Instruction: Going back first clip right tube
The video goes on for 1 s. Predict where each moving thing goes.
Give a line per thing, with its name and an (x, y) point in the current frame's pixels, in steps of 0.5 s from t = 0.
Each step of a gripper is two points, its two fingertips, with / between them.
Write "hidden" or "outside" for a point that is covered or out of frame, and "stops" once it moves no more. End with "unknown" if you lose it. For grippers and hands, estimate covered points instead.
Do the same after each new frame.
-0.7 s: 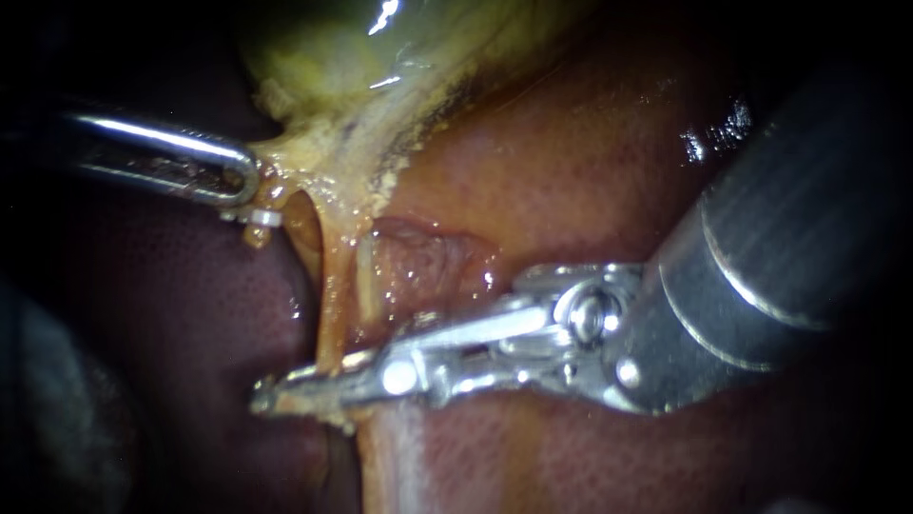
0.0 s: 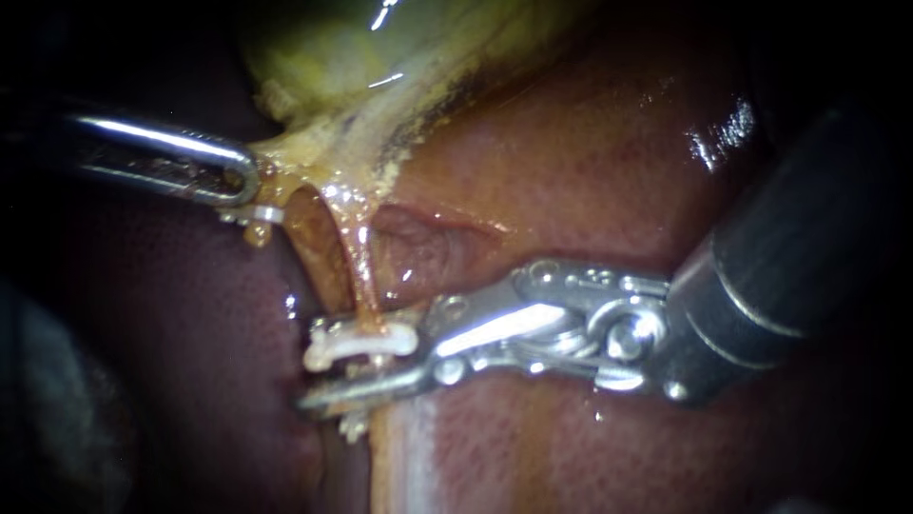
right gripper: (312, 328)/(300, 404) (425, 265)/(422, 363) (535, 239)/(536, 346)

